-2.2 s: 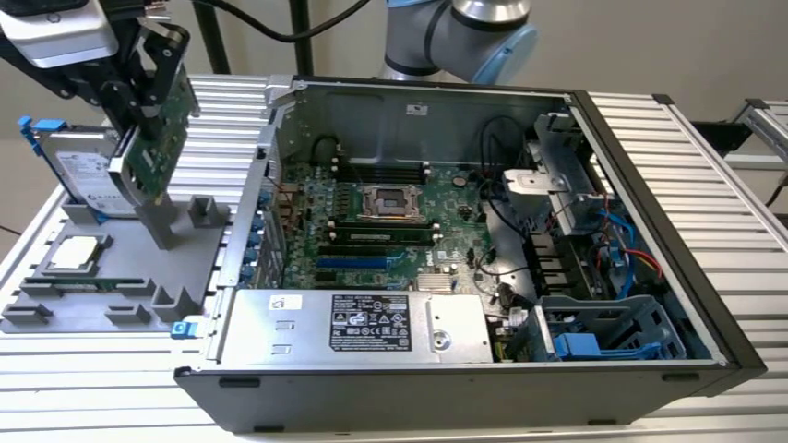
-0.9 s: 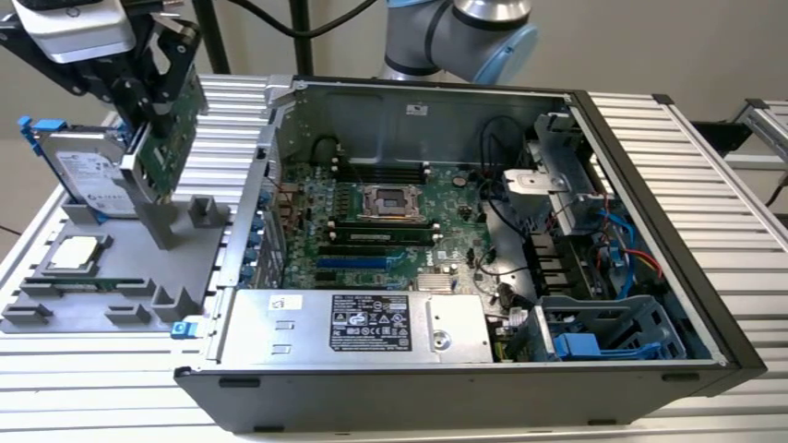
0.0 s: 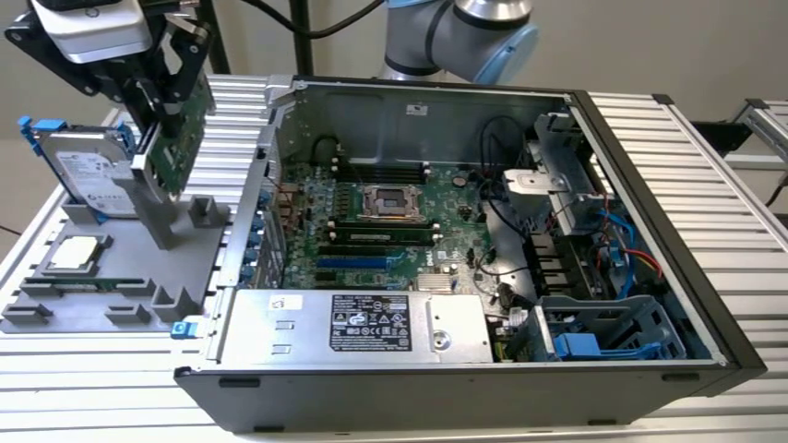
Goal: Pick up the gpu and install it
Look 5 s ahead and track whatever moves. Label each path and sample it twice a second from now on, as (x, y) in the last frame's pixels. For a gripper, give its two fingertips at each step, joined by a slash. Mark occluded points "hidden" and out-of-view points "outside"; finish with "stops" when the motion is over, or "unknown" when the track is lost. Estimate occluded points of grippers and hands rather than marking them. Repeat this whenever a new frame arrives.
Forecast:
green graphics card with black cooler: (175, 138) (181, 138) (187, 138) (194, 138) (200, 138) (206, 139) (213, 139) (220, 139) (227, 139) (235, 139) (242, 139)
gripper: (163, 130)/(163, 130) (170, 130)/(170, 130) (177, 131)/(177, 131) (184, 131)/(184, 131) (191, 131)/(191, 131) (199, 131)/(199, 131) (207, 131)/(207, 131) (215, 131)/(215, 131) (223, 131)/(223, 131) (232, 131)/(232, 131) (240, 132)/(240, 132)

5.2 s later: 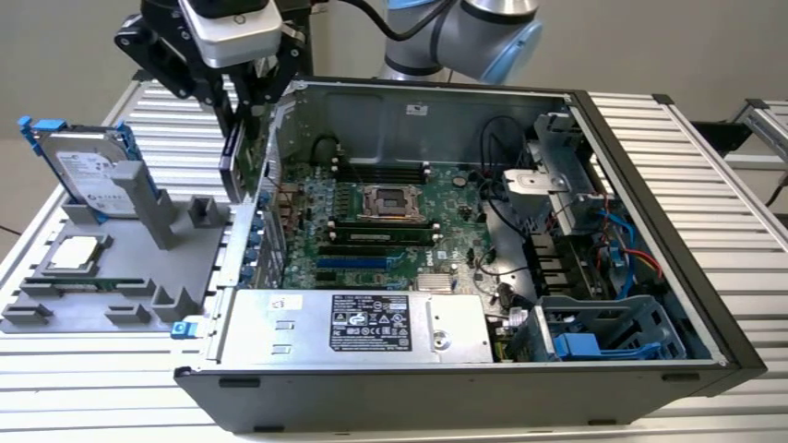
green graphics card with black cooler: (245, 139) (254, 139) (260, 139) (267, 139) (275, 139) (283, 139) (291, 139) (298, 139) (306, 139) (315, 139) (324, 139)
gripper: (244, 132)/(244, 132) (252, 132)/(252, 132) (261, 132)/(261, 132) (270, 132)/(270, 132) (278, 132)/(278, 132) (287, 132)/(287, 132) (295, 132)/(295, 132) (302, 133)/(302, 133) (310, 133)/(310, 133) (318, 133)/(318, 133) (326, 133)/(326, 133)

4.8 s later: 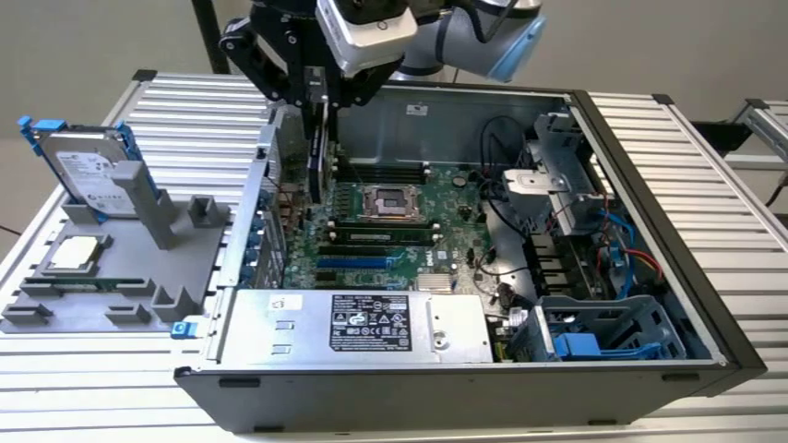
green graphics card with black cooler: (320, 139) (329, 139) (337, 139) (345, 139) (352, 139) (355, 139) (356, 139) stops
gripper: (323, 133)/(323, 133) (331, 133)/(331, 133) (339, 133)/(339, 133) (347, 133)/(347, 133) (354, 133)/(354, 133) (357, 134)/(357, 134) stops

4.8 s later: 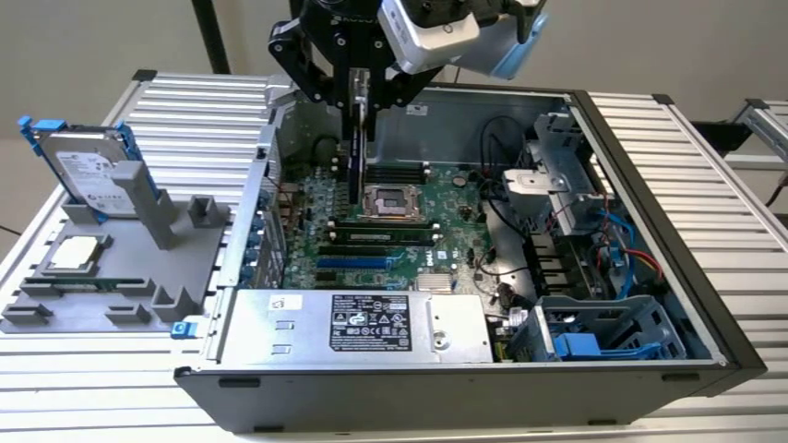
green graphics card with black cooler: (357, 139) (368, 139) (379, 140) (385, 140) (388, 140) (387, 140) (386, 140) stops
gripper: (358, 134)/(358, 134) (367, 134)/(367, 134) (377, 134)/(377, 134) stops

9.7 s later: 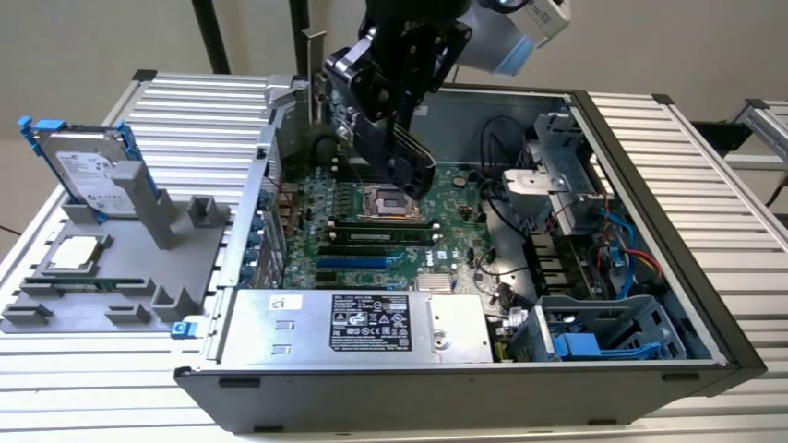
gripper: (388, 137)/(388, 137) (393, 137)/(393, 137) (397, 138)/(397, 138) (401, 138)/(401, 138) stops

